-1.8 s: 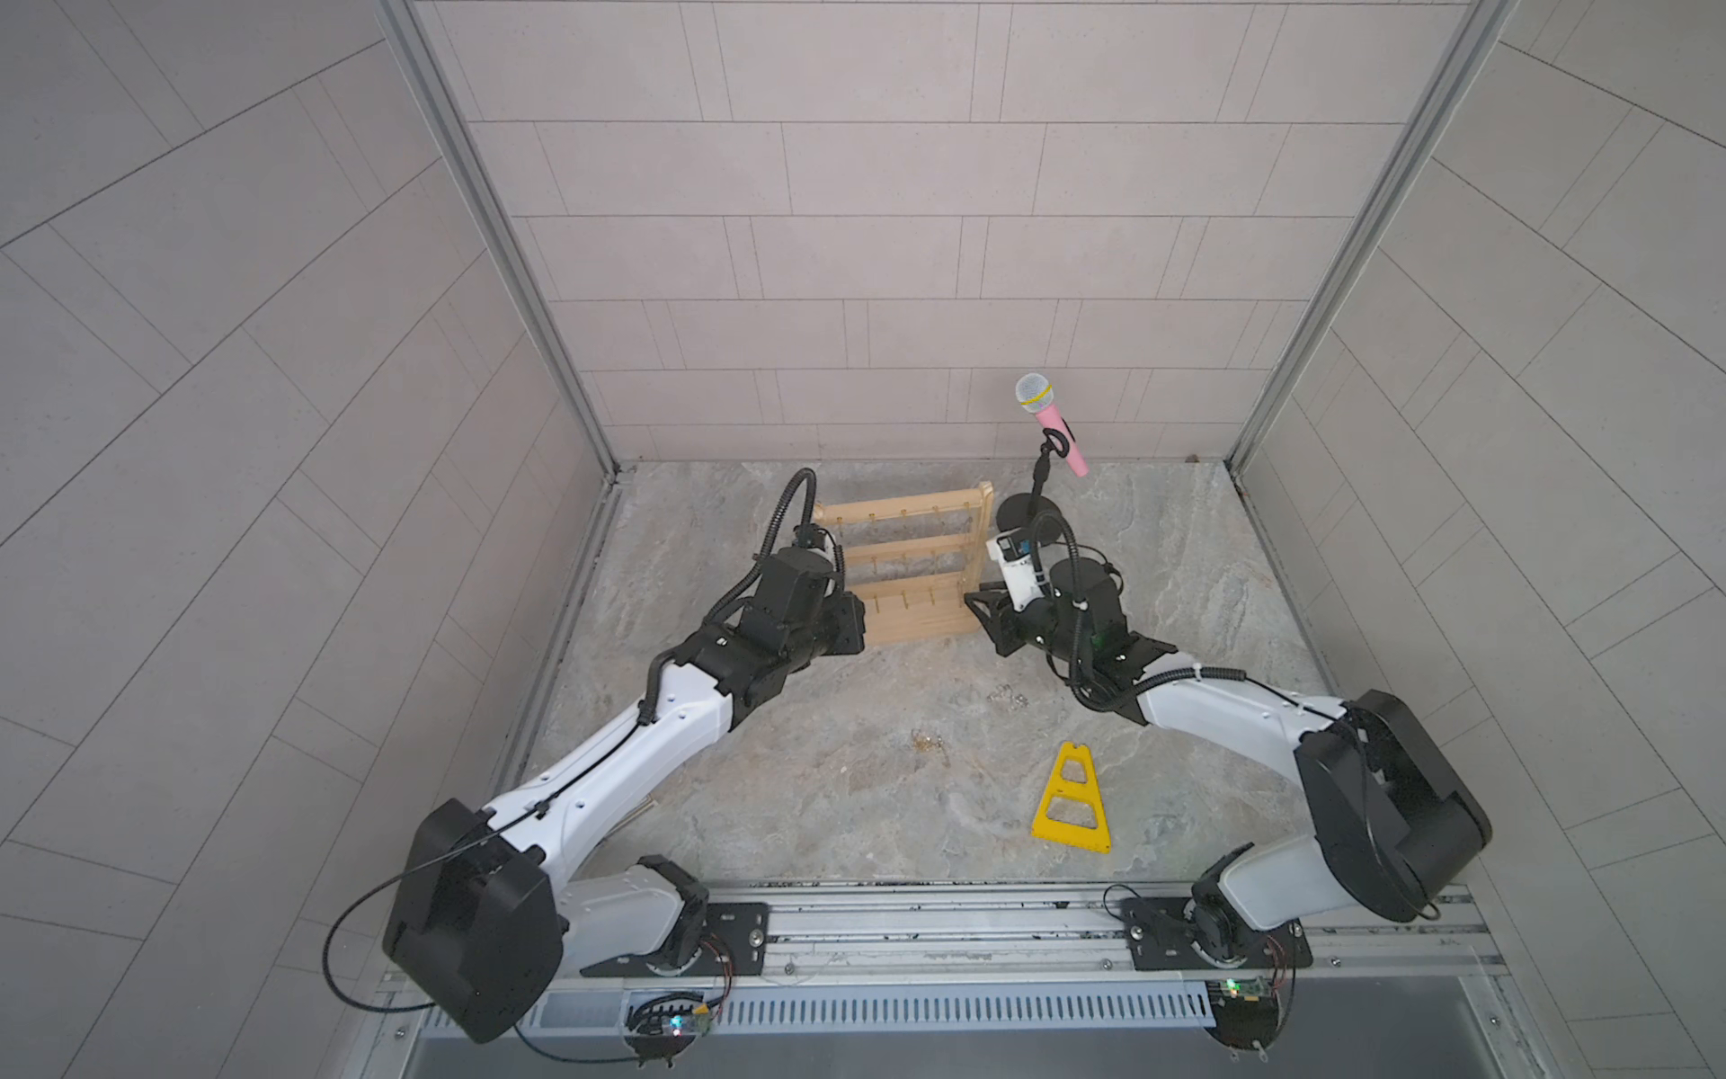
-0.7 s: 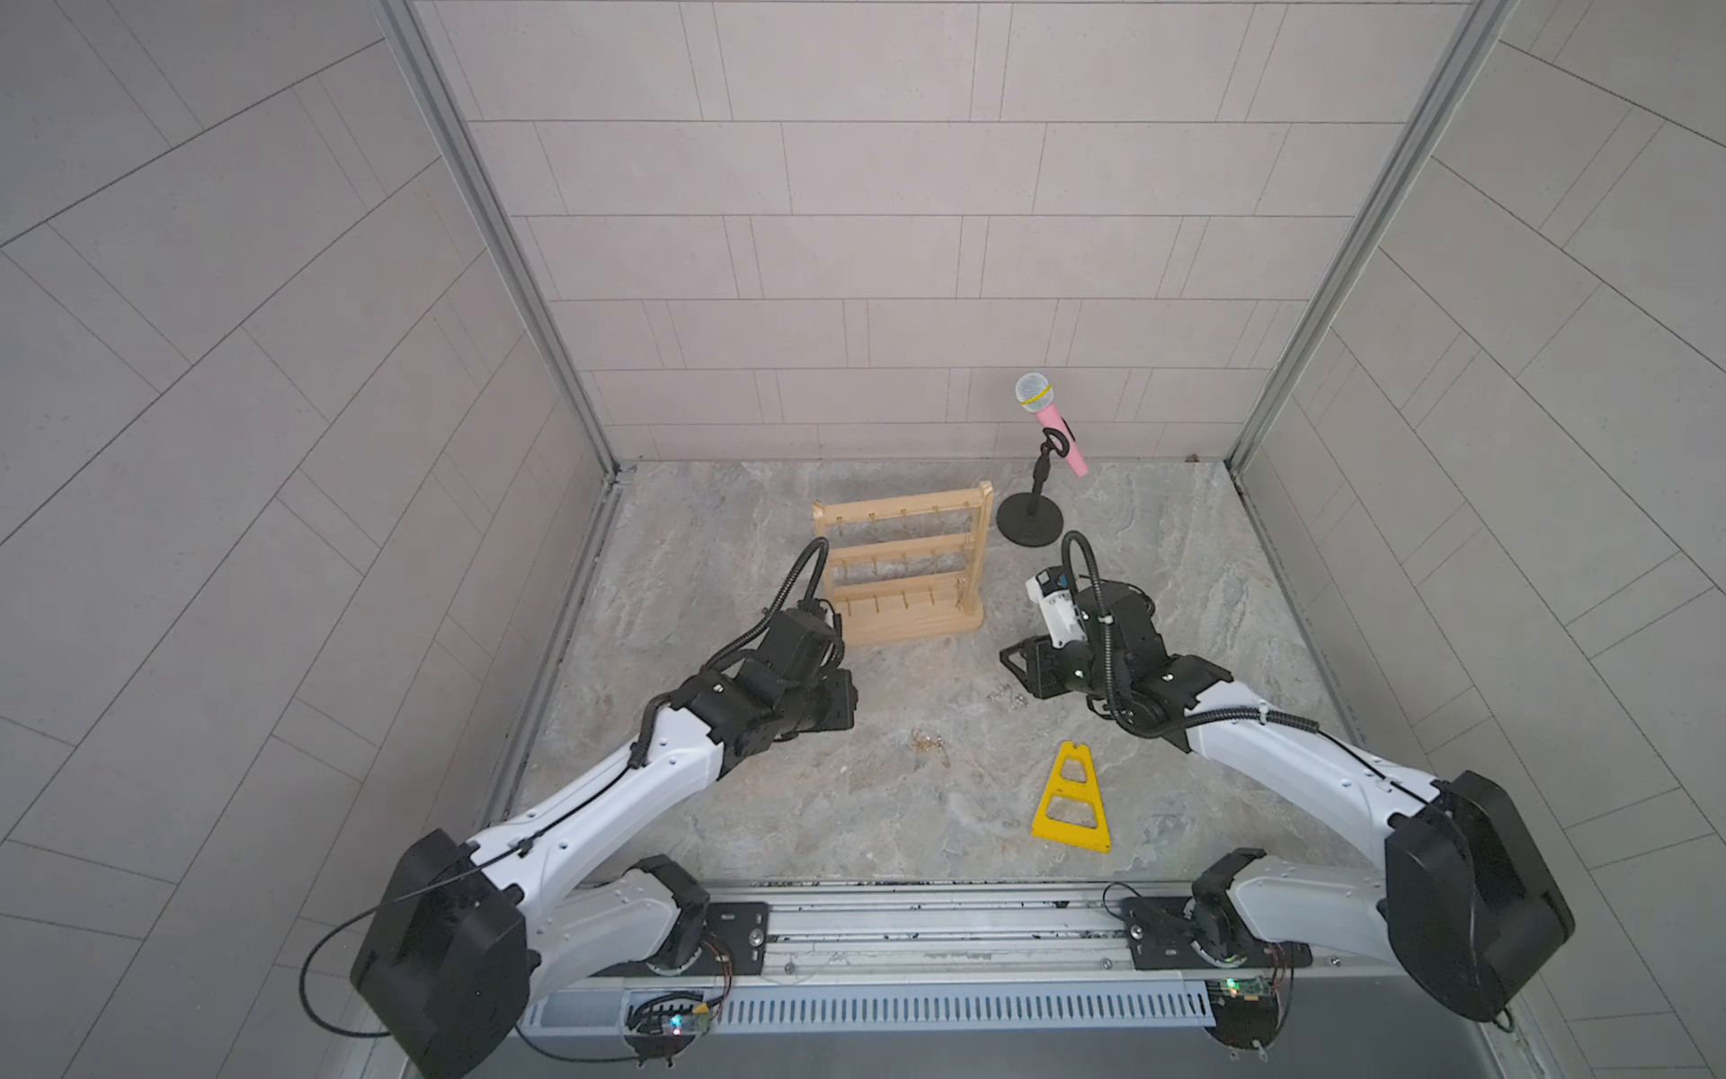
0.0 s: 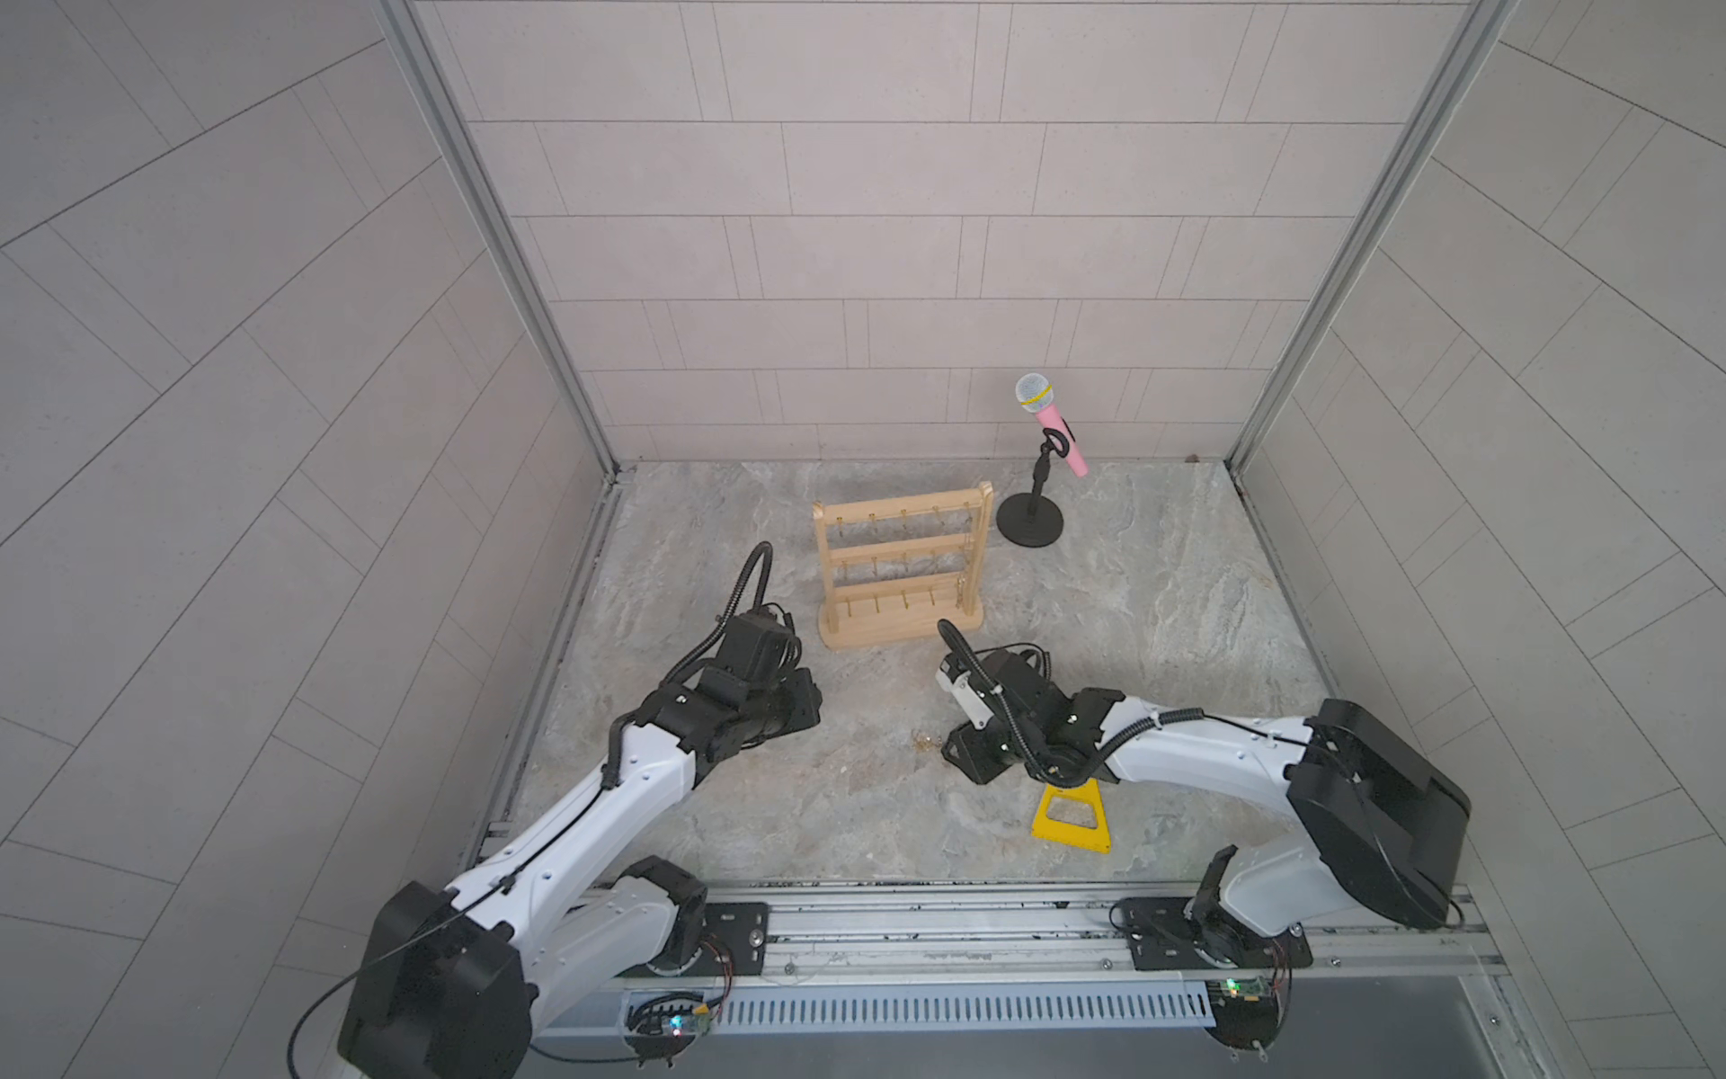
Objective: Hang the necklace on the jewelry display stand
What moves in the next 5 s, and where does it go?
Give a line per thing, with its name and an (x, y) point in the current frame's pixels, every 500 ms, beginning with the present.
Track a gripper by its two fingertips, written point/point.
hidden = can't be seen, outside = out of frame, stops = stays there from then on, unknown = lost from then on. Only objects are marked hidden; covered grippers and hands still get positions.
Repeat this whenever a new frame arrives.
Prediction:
left gripper: (801, 701)/(820, 699) (801, 707)/(820, 704) (798, 707)/(817, 704) (796, 705)/(814, 703) (793, 704)/(812, 701) (800, 698)/(816, 701) (814, 691)/(825, 699) stops
right gripper: (941, 753)/(952, 736) (927, 747)/(938, 731) (917, 745)/(927, 734) (914, 747)/(924, 739) (912, 750)/(920, 745) (913, 750)/(920, 745) (914, 745)/(920, 739) (923, 733)/(931, 723) (916, 740)/(923, 731) stops

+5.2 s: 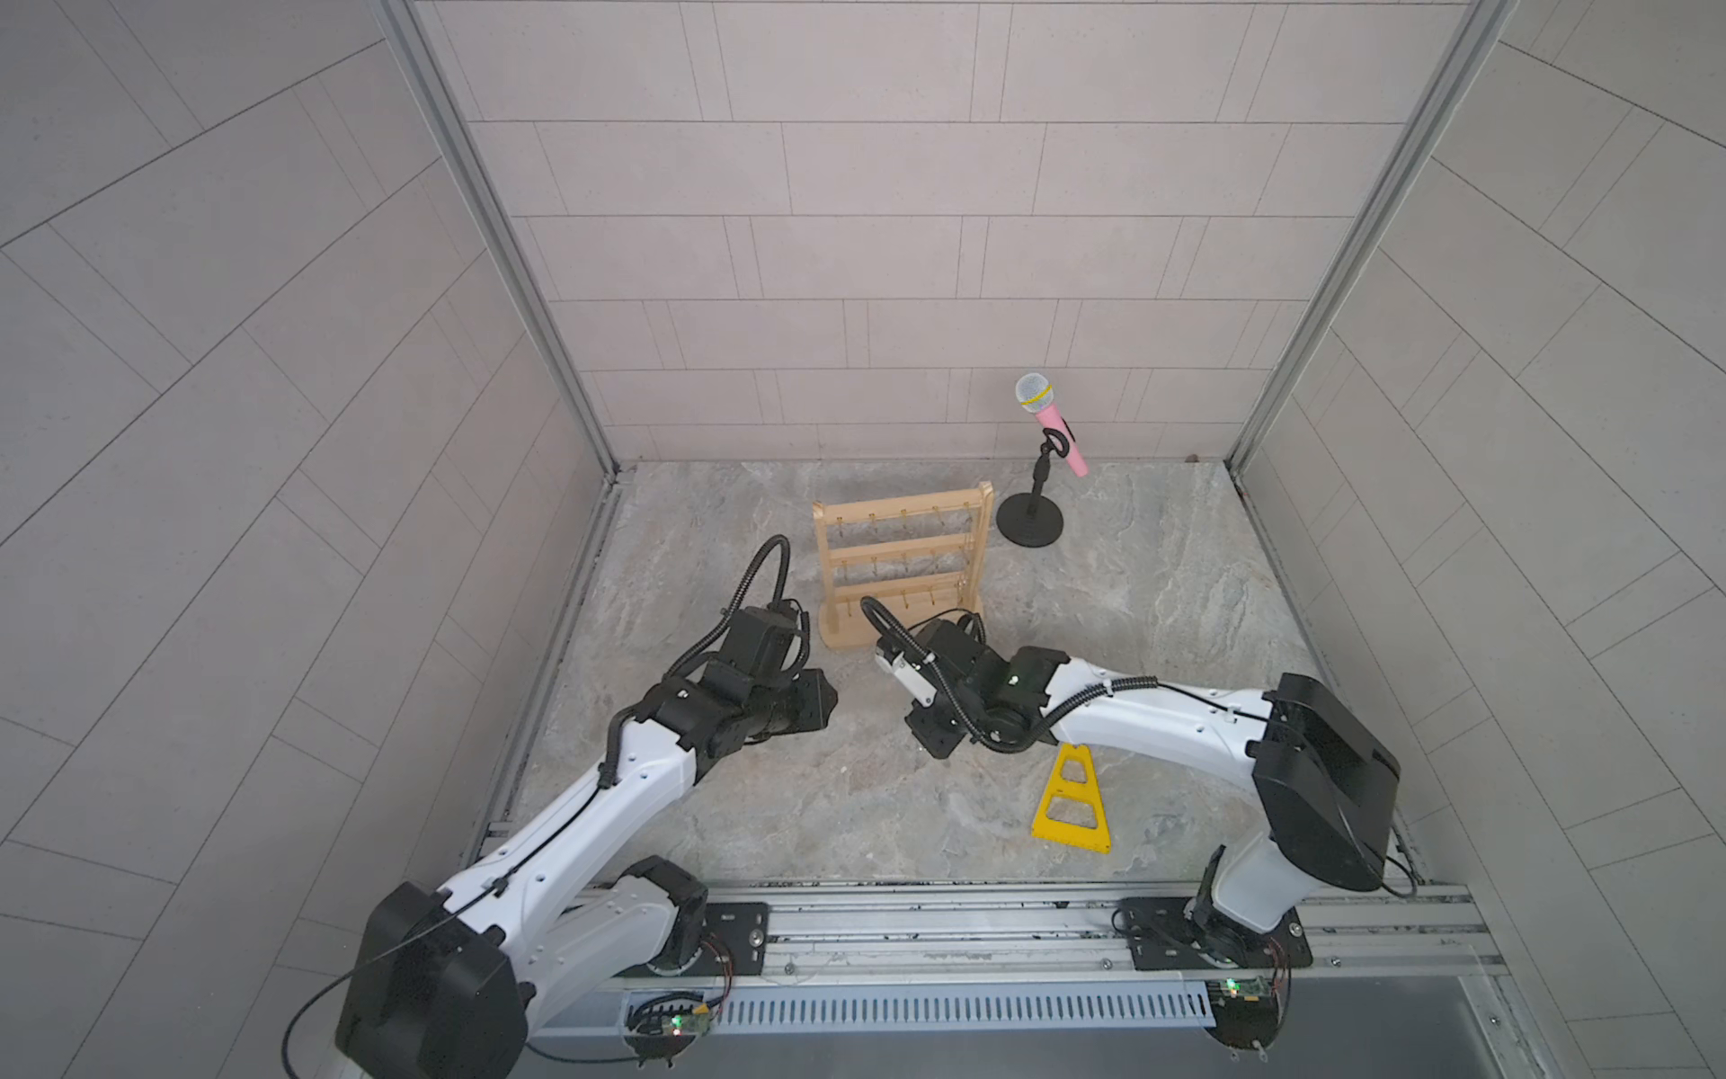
thin gold necklace: hidden (920, 726) (920, 699) (932, 681) (941, 666) (941, 655) (938, 652) (938, 650) stops
left gripper: (825, 688)/(839, 699) (874, 685)/(885, 696) (912, 672)/(920, 680) (950, 667)/(958, 677) (958, 662)/(967, 671) (960, 655)/(968, 666) (957, 655)/(964, 662) (954, 650)/(957, 655) stops
right gripper: (906, 720)/(909, 715) (912, 674)/(914, 669) (912, 634)/(914, 629) (932, 621)/(935, 616) (941, 607)/(944, 601) (941, 593)/(944, 588) (938, 593)/(941, 588) (936, 591)/(938, 585) (938, 590)/(940, 585) stops

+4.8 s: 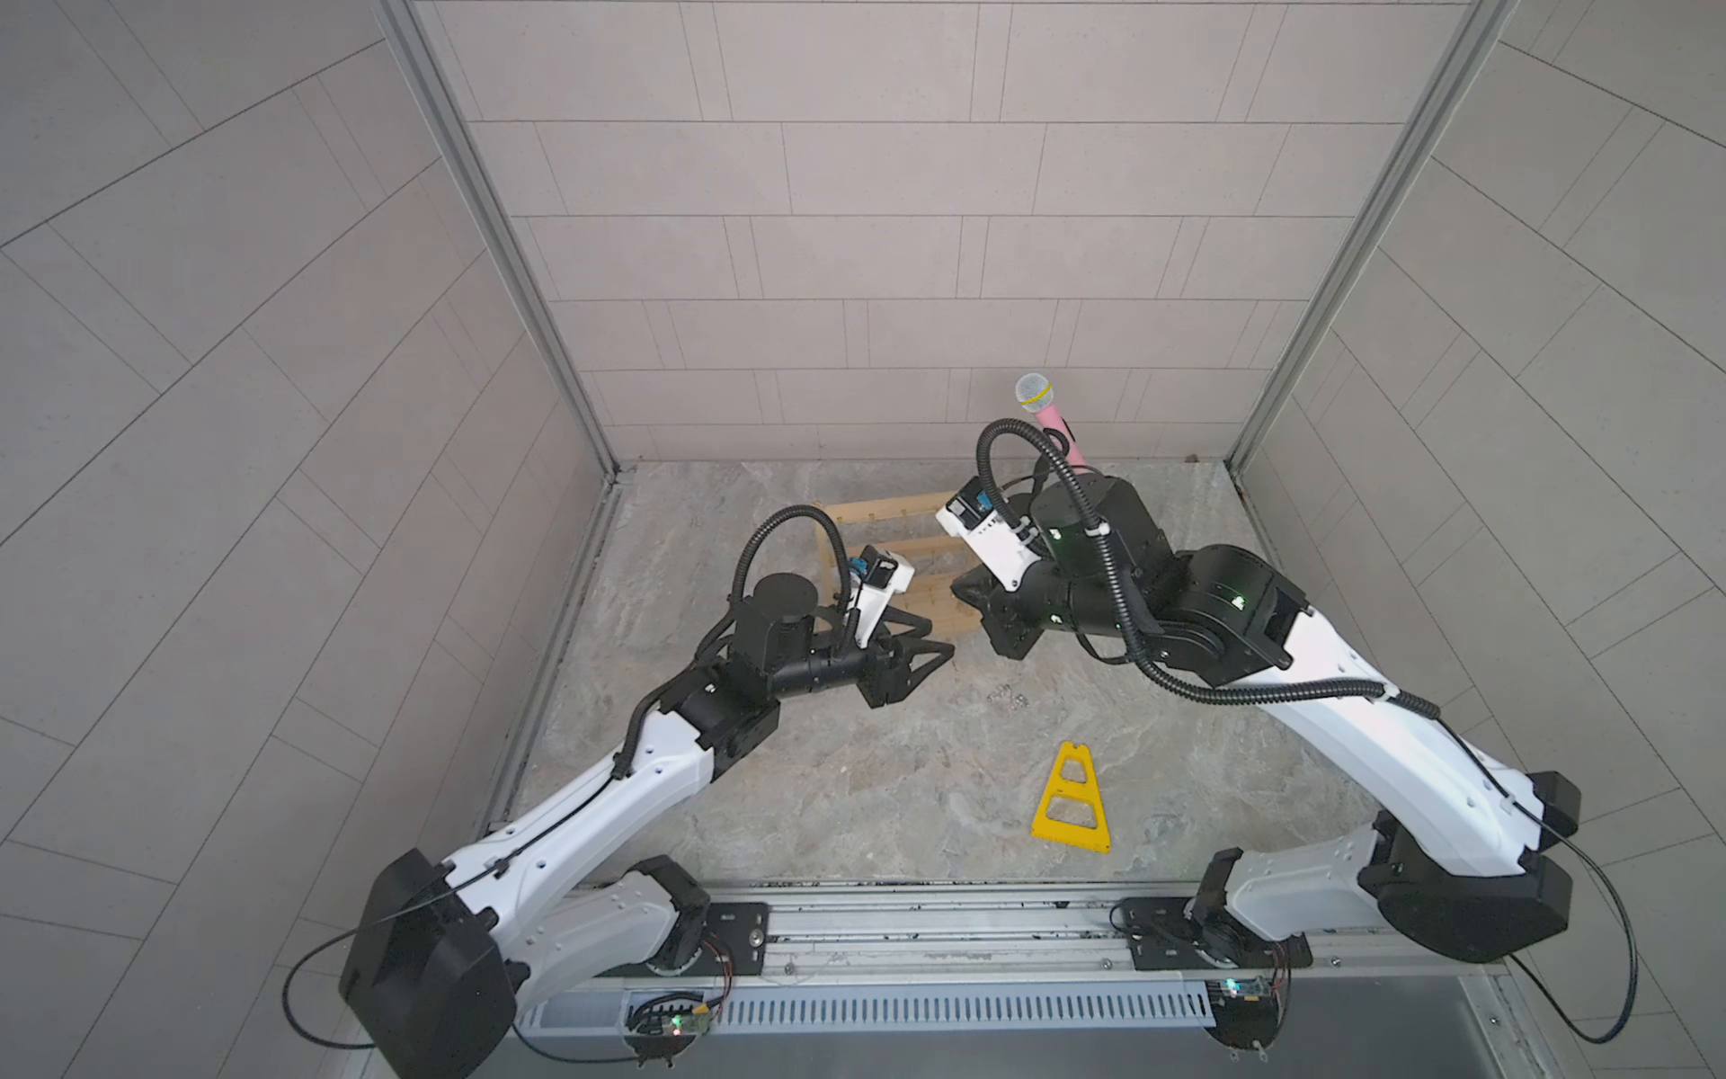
left gripper: (949, 645)/(955, 653) (960, 637)/(966, 645) (963, 629)/(968, 637) (963, 629)/(966, 636) (963, 629)/(966, 634) (962, 628)/(965, 634) (961, 627)/(964, 632) (958, 624)/(960, 630) (953, 620)/(955, 626) (948, 617)/(949, 622) (949, 607)/(949, 612)

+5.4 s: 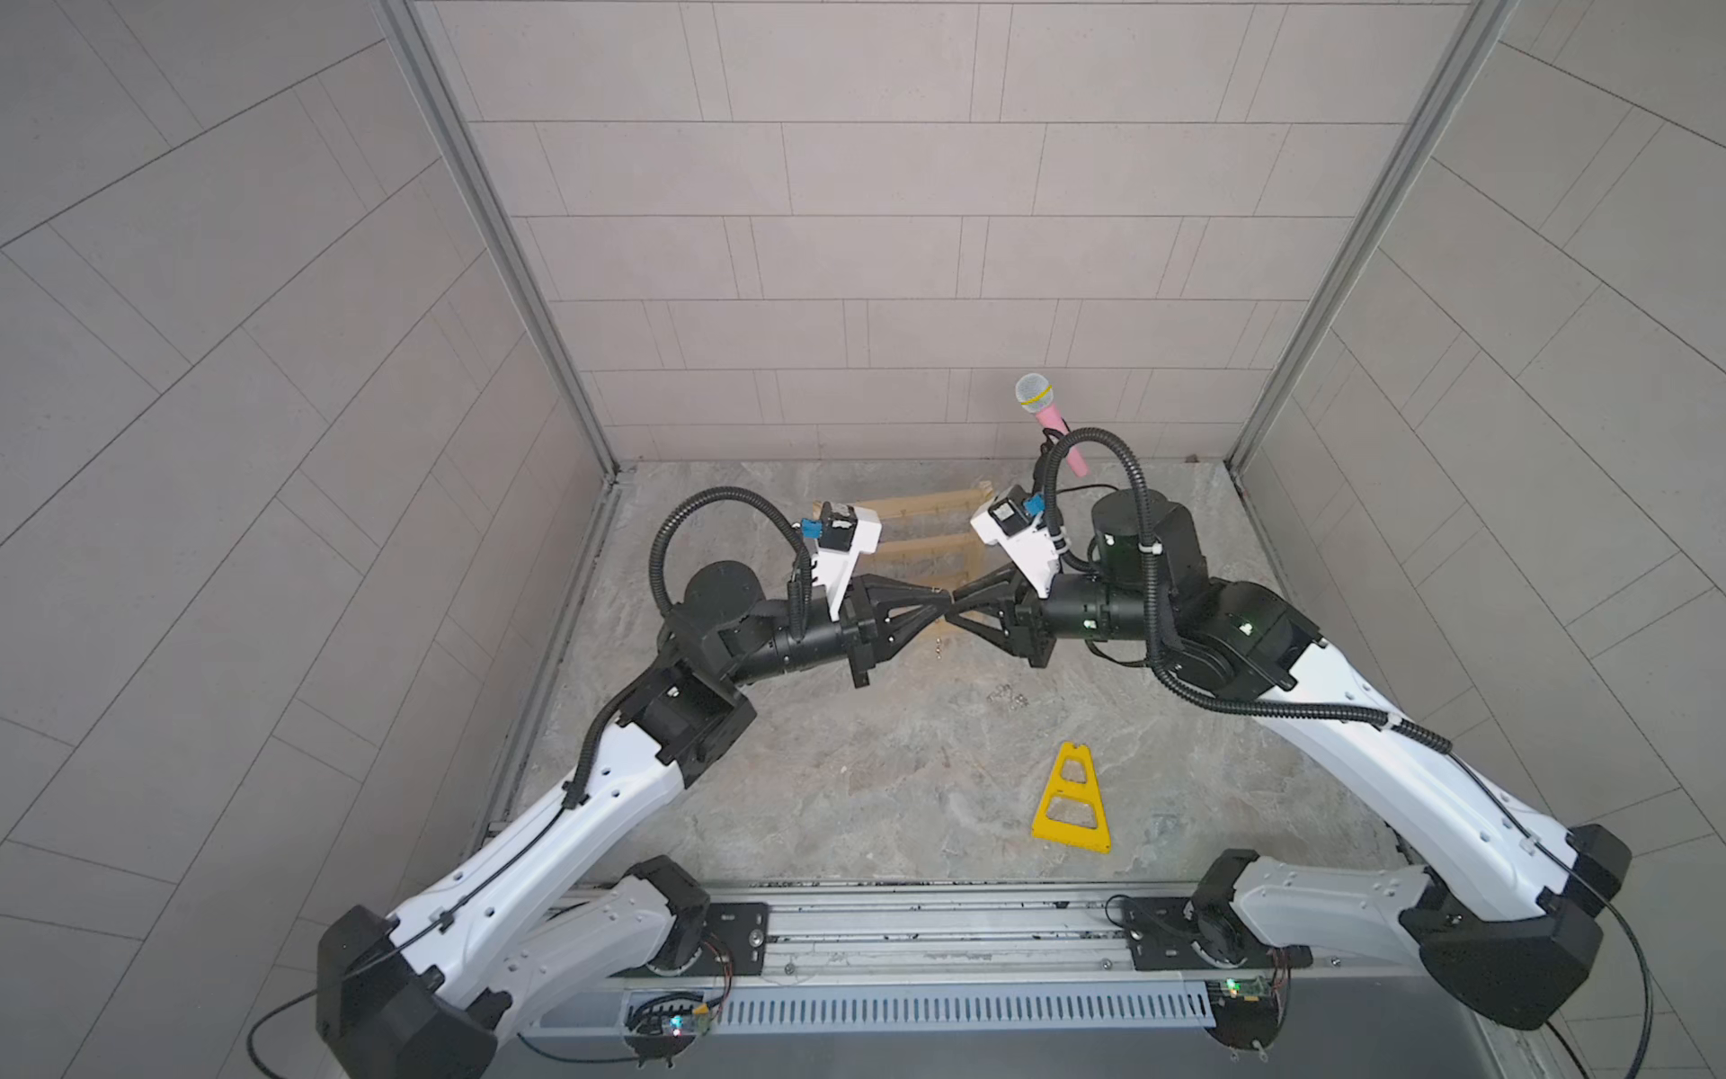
right gripper: (941, 615)/(947, 599) (934, 613)/(947, 585) (926, 633)/(943, 596) (936, 620)/(952, 589) (930, 606)/(946, 577) (923, 602)/(935, 572) stops

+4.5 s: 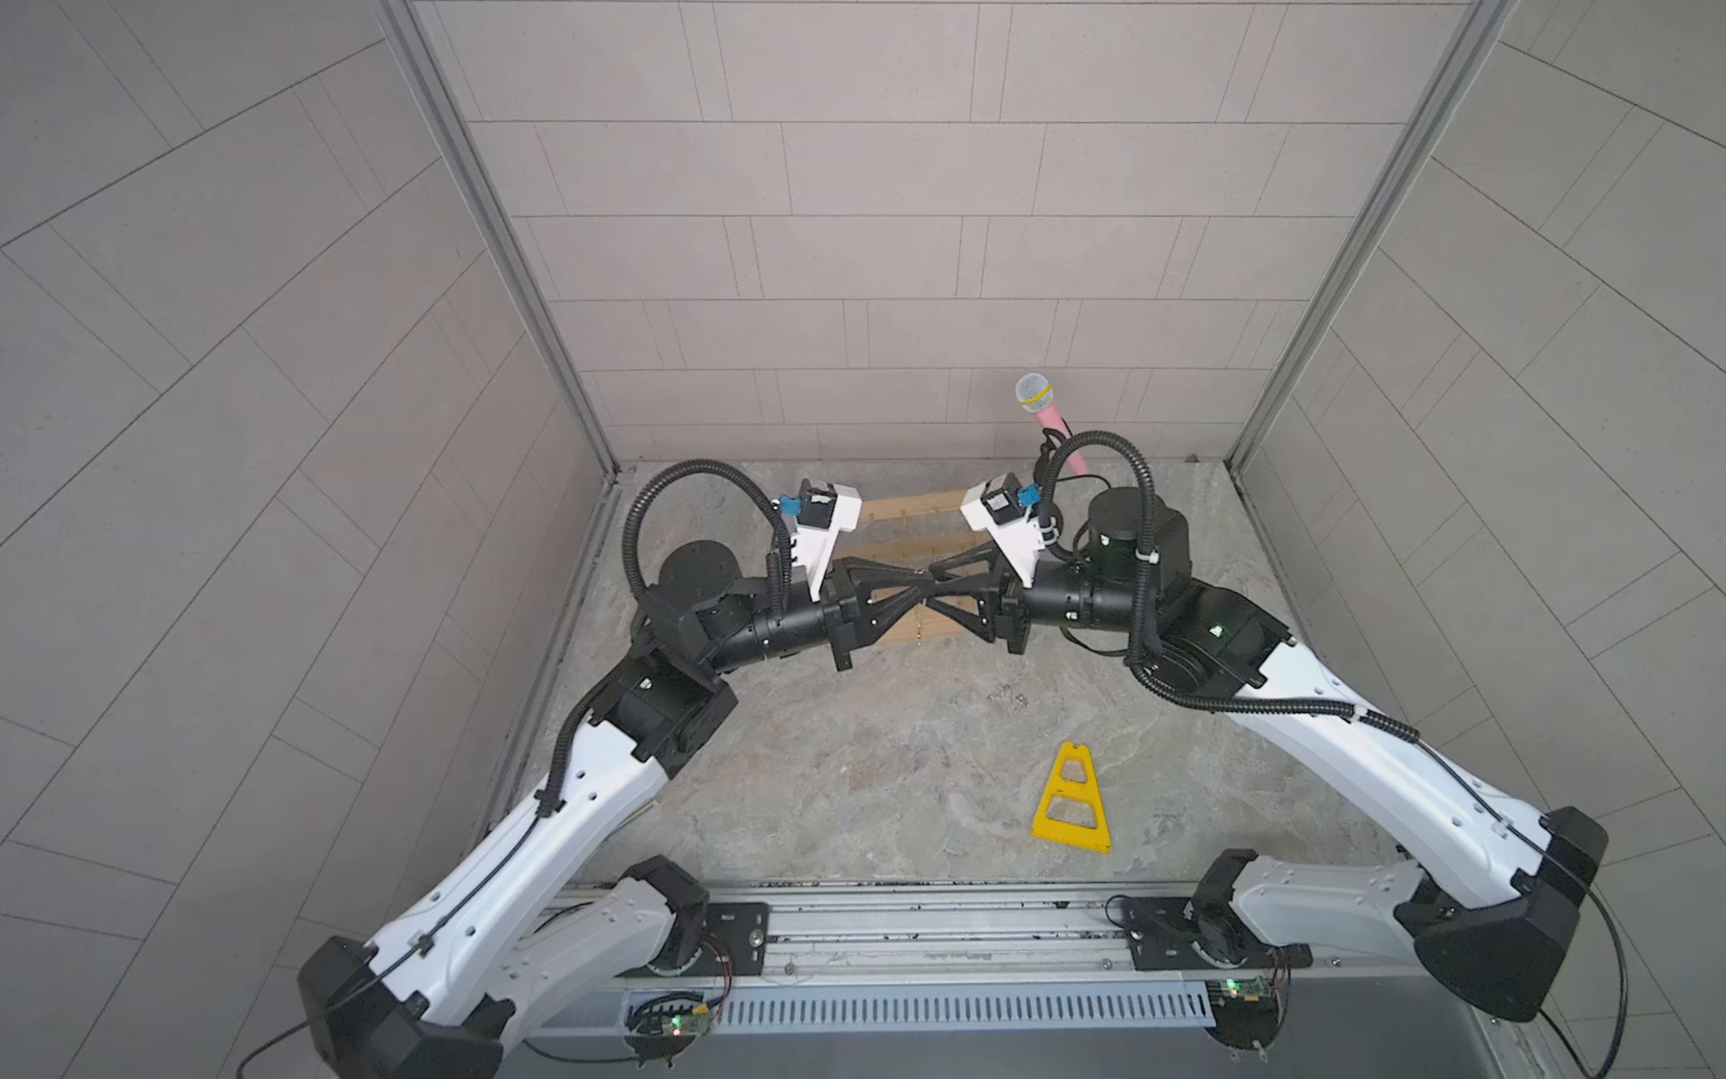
thin gold necklace: (928, 631) (928, 631) (927, 630) (926, 629) (925, 629) (924, 623) (923, 617) (921, 612) (918, 593) (914, 570) (910, 548)
left gripper: (936, 580)/(936, 585) (936, 580)/(936, 585) (935, 580)/(935, 585) (934, 580)/(934, 585) (933, 580)/(933, 585) (931, 580)/(931, 585) (929, 580)/(929, 585) (925, 577)/(925, 582) (918, 560)/(918, 565) (910, 534)/(910, 539) (902, 507)/(902, 513)
right gripper: (920, 596)/(928, 566) (922, 601)/(928, 573) (921, 599)/(925, 573) (919, 596)/(921, 571) (917, 593)/(917, 569) (918, 581)/(918, 564) (919, 569)/(919, 558) (918, 557)/(920, 549) (920, 538)/(923, 530) (920, 520)/(922, 513) (917, 505)/(918, 499)

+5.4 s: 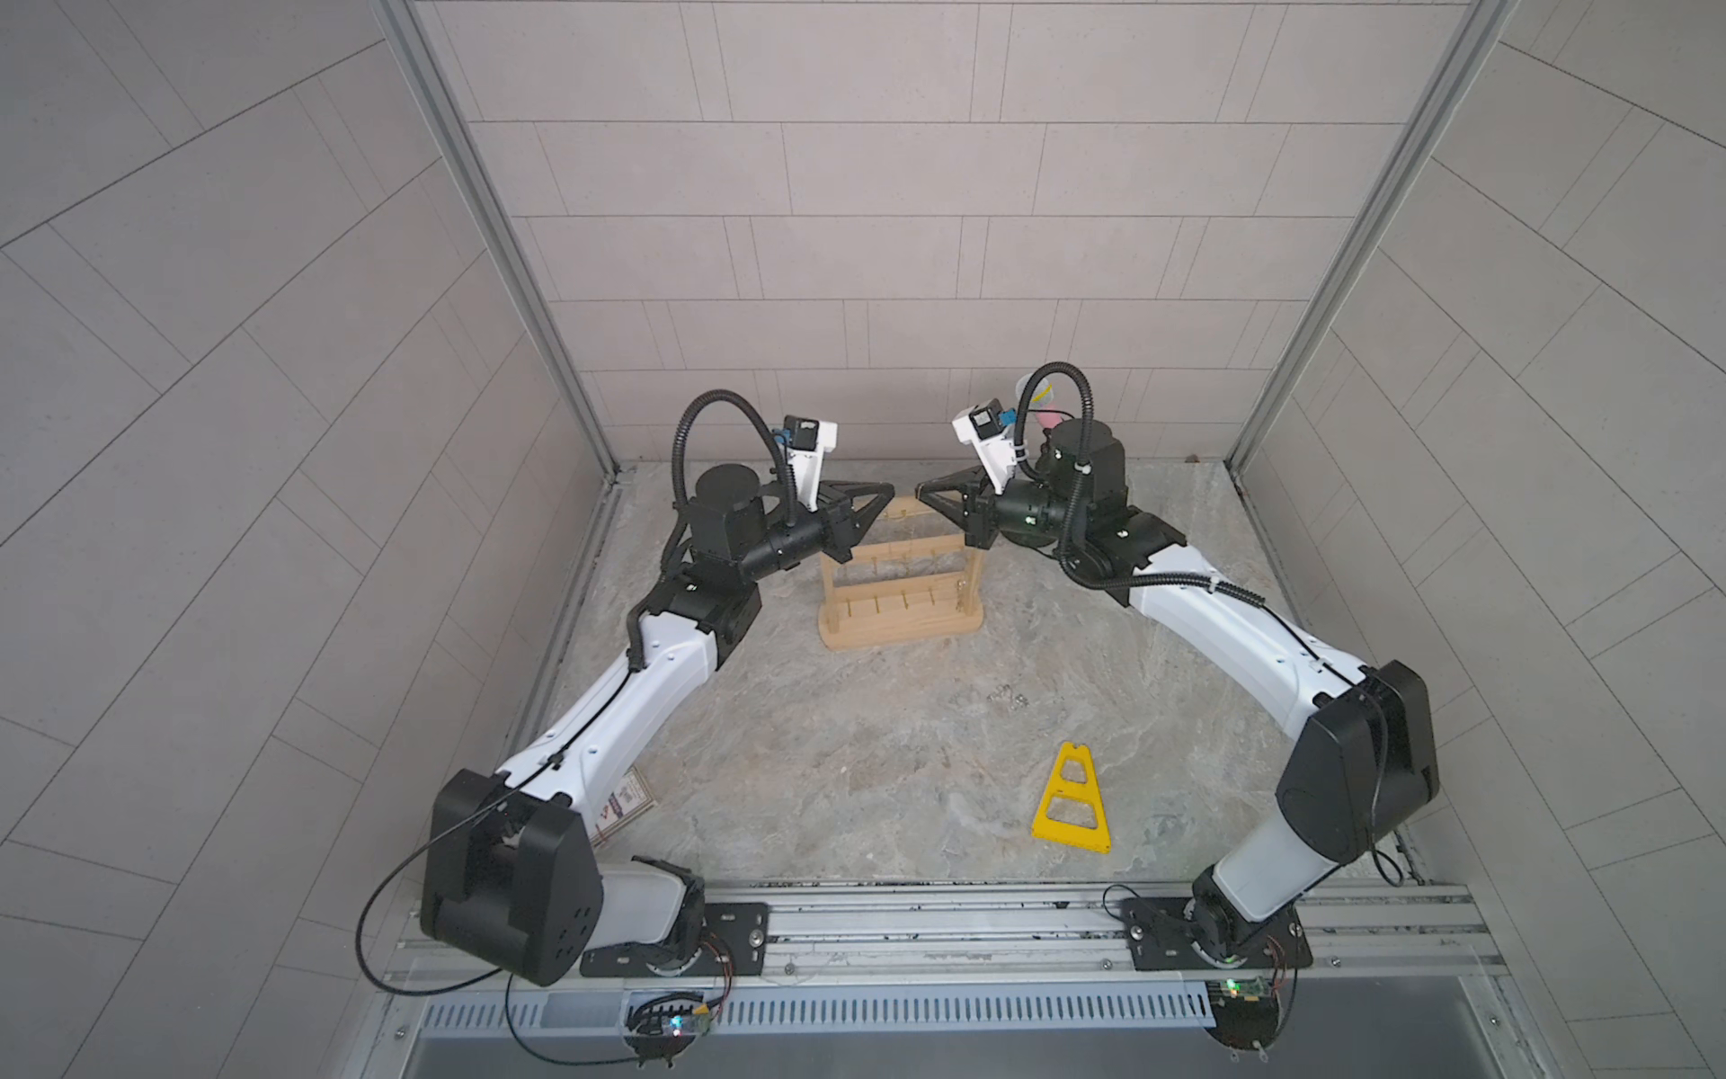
thin gold necklace: (906, 531) (909, 533) (909, 542) (914, 564) (913, 583) (909, 585) stops
left gripper: (895, 486)/(895, 491) (898, 484)/(898, 489) (898, 494)/(898, 499) (903, 515)/(903, 521) (900, 541)/(900, 546) (895, 556)/(895, 561) stops
right gripper: (914, 494)/(914, 488) (921, 493)/(921, 487) (925, 504)/(925, 496) (930, 529)/(930, 523) (930, 550)/(930, 544) (927, 569)/(930, 564) (923, 569)/(926, 563) (913, 566)/(918, 557) (904, 563)/(911, 551) stops

